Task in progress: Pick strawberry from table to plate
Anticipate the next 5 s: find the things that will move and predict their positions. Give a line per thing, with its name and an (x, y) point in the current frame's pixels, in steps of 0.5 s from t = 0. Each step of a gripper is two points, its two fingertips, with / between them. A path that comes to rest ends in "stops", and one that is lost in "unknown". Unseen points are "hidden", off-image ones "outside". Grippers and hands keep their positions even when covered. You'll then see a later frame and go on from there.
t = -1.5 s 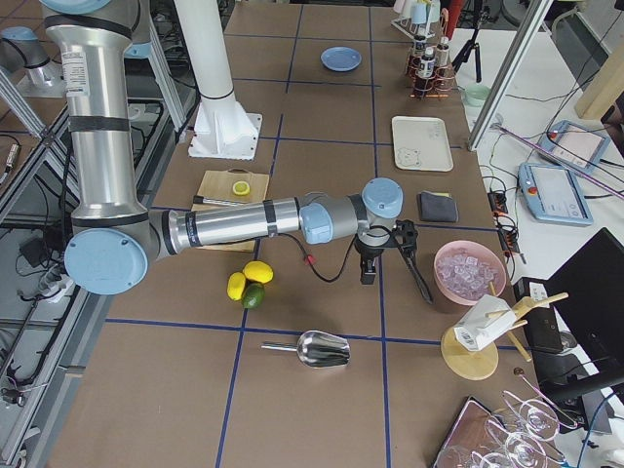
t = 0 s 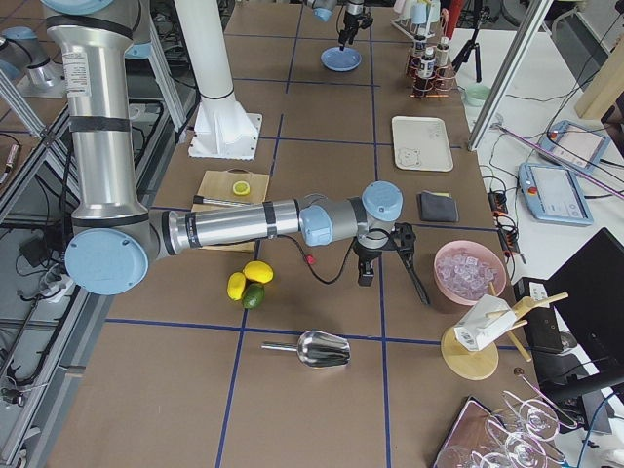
blue plate: (341, 58) (340, 59) (339, 60) (338, 63) (340, 74) (337, 91) (329, 111) (322, 131) (320, 137) stops
robot's left gripper: (348, 46)/(340, 52) (347, 50)/(339, 55) (346, 54)/(341, 57) (347, 55)/(346, 56) (348, 57)/(347, 57) (332, 95)/(332, 95) (322, 120)/(322, 120) (320, 124)/(320, 125) (321, 122)/(321, 124) (331, 114)/(330, 117) (335, 111)/(335, 114)
robot's right gripper: (360, 251)/(361, 281) (360, 251)/(361, 280) (360, 250)/(361, 279) (360, 250)/(361, 279) (360, 250)/(361, 279) (360, 251)/(361, 280) (360, 250)/(361, 280) (360, 250)/(361, 279) (356, 241)/(357, 270) (335, 234)/(336, 261) (321, 237)/(320, 261)

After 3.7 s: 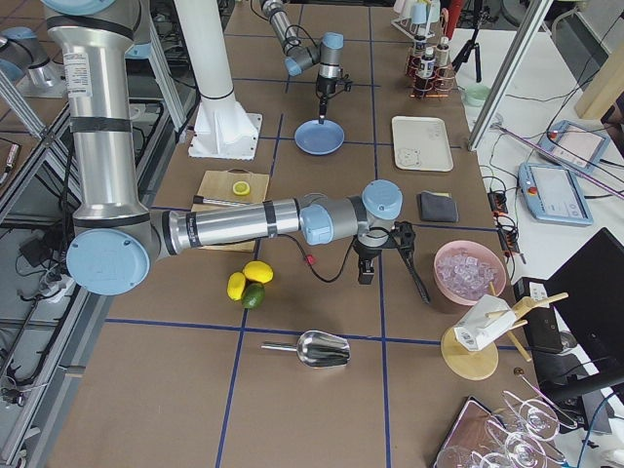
red strawberry: (309, 259) (309, 259) (309, 259) (309, 259) (309, 258) (310, 256) (310, 254) hidden hidden (318, 139) (320, 137)
robot's left gripper: (320, 124)/(320, 125) (324, 119)/(323, 122) (333, 113)/(333, 115) (336, 111)/(335, 113) (336, 111)/(335, 113) (336, 110)/(335, 113) (337, 107)/(337, 110) (345, 92)/(344, 94) (358, 76)/(355, 79) (361, 71)/(358, 75) (361, 72)/(358, 75)
robot's right gripper: (360, 249)/(361, 279) (351, 236)/(352, 264) (330, 234)/(330, 261) (318, 239)/(317, 263) (313, 246)/(312, 267) (308, 258)/(308, 267) (312, 242)/(311, 251) (328, 192)/(326, 200) (327, 148)/(324, 155) (324, 134)/(321, 140) (323, 134)/(320, 140)

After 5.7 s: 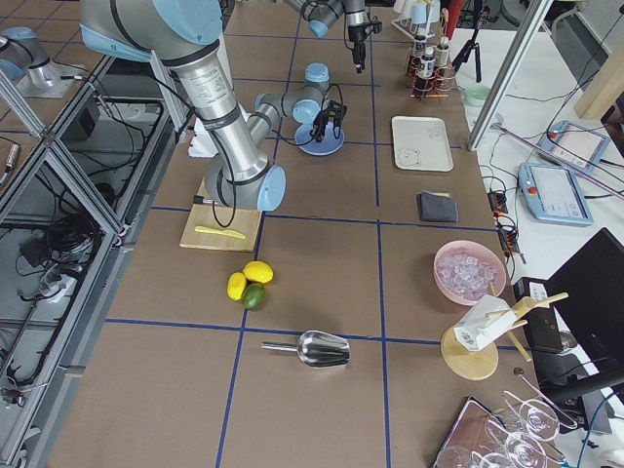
robot's left gripper: (361, 71)/(358, 75) (361, 71)/(358, 75) (361, 71)/(358, 75) (361, 71)/(358, 75) (363, 69)/(360, 72) (373, 48)/(369, 53) (379, 13)/(374, 19) outside outside outside outside
robot's right gripper: (321, 137)/(318, 142) (322, 138)/(319, 143) (322, 136)/(319, 142) (324, 131)/(317, 143) (333, 122)/(324, 139) (349, 150)/(342, 171) (356, 215)/(355, 241) (347, 264)/(348, 295) (346, 269)/(346, 301) (345, 271)/(346, 302) (349, 268)/(350, 299)

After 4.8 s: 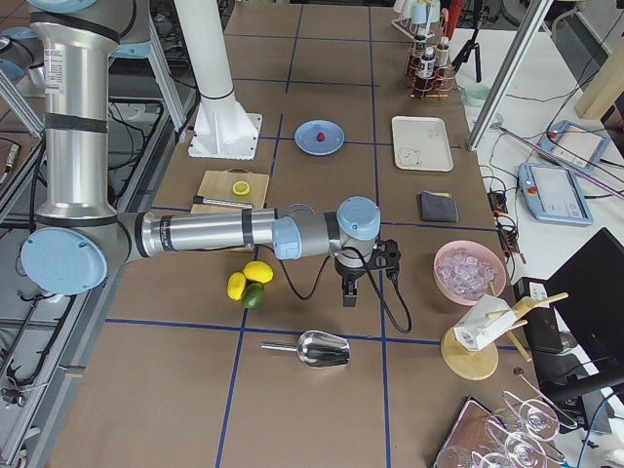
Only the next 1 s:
robot's right gripper: (347, 269)/(347, 301) (351, 265)/(353, 296) (359, 269)/(361, 300)

